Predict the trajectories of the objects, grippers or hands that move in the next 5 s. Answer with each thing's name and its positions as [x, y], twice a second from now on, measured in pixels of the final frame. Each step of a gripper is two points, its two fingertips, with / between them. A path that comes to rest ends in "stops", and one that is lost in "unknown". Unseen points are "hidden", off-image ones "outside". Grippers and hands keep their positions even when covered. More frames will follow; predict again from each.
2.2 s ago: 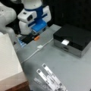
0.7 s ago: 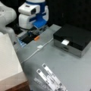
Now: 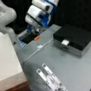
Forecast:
white spiral notebook: [3, 58] [3, 58] [3, 58] [3, 58] [3, 58] [3, 58] [3, 58] [6, 56] [17, 51] [30, 46] [41, 47]
gripper: [29, 34]/[36, 34] [25, 36]/[29, 38] [17, 37]/[21, 40] [4, 42]/[9, 45] [1, 42]/[7, 45] [4, 42]/[8, 45] [5, 46]/[7, 47] [8, 45]/[9, 45] [20, 39]/[20, 39] [33, 34]/[32, 35] [43, 34]/[43, 35]

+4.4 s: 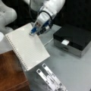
white spiral notebook: [28, 46] [39, 47] [46, 52] [47, 61] [46, 66] [46, 69] [46, 71] [46, 71] [46, 72] [46, 74] [47, 76]
gripper: [30, 35]/[30, 35] [42, 33]/[41, 34] [47, 41]/[46, 42] [47, 51]/[46, 51] [46, 55]/[46, 55] [46, 58]/[46, 59] [46, 61]/[46, 61] [47, 61]/[46, 61] [45, 60]/[44, 60] [44, 60]/[43, 60] [46, 58]/[41, 60]

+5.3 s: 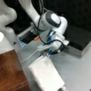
gripper: [47, 56]/[41, 58] [46, 48]/[42, 51] [44, 43]/[42, 45] [41, 38]/[44, 38] [37, 38]/[43, 35] [32, 40]/[39, 35] [29, 39]/[36, 33] [29, 39]/[37, 33] [30, 40]/[36, 35] [33, 38]/[34, 37] [35, 40]/[35, 40]

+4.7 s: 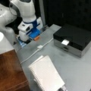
gripper: [33, 38]/[34, 38] [36, 41]/[36, 41] [37, 44]/[37, 44] [38, 46]/[38, 46] [38, 48]/[38, 48] [39, 48]/[39, 48] [39, 49]/[39, 49] [38, 49]/[38, 49] [37, 46]/[37, 46] [38, 43]/[38, 43] [38, 39]/[38, 39]

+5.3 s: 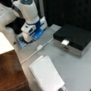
gripper: [38, 38]/[38, 38] [36, 39]/[40, 36] [36, 38]/[43, 32] [42, 36]/[49, 29] [50, 38]/[57, 30] [53, 39]/[60, 30] [56, 42]/[62, 32] [60, 45]/[65, 35] [62, 46]/[67, 35] [64, 46]/[69, 35] [64, 46]/[69, 36]

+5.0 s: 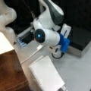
black box lid with white tab: [74, 36] [74, 36] [74, 36] [74, 36] [74, 36] [74, 36] [74, 36] [74, 36] [74, 35] [76, 32] [77, 29]
gripper: [64, 46]/[69, 36] [63, 46]/[67, 36] [62, 46]/[66, 36] [63, 45]/[66, 35] [63, 45]/[67, 35] [63, 45]/[67, 36] [64, 44]/[66, 38] [66, 41]/[66, 41] [66, 41]/[66, 40] [67, 38]/[68, 37] [69, 32]/[69, 31]

